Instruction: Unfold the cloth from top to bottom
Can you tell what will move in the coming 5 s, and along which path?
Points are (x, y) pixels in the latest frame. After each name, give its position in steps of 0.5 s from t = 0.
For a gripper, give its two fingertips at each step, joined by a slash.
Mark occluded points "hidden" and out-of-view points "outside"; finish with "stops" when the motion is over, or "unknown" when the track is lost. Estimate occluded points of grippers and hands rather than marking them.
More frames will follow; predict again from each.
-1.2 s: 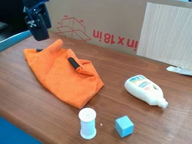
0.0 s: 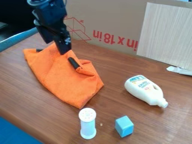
orange cloth: (65, 75) (65, 75) (65, 75) (65, 75) (65, 75) (65, 75) (66, 74) (63, 71) (57, 68) (45, 67) (39, 72)
black robot gripper: (49, 42)/(65, 53) (59, 49)/(77, 58) (66, 54)/(85, 58) (66, 57)/(85, 60) (63, 62)/(83, 63) (65, 67)/(82, 69) (71, 68)/(78, 69) (54, 54)/(58, 53) (30, 50)/(33, 48) outside outside

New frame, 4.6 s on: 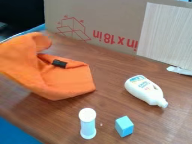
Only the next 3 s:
orange cloth: (42, 68) (38, 73) (35, 78) (34, 84) (36, 87) (38, 91) (35, 89)

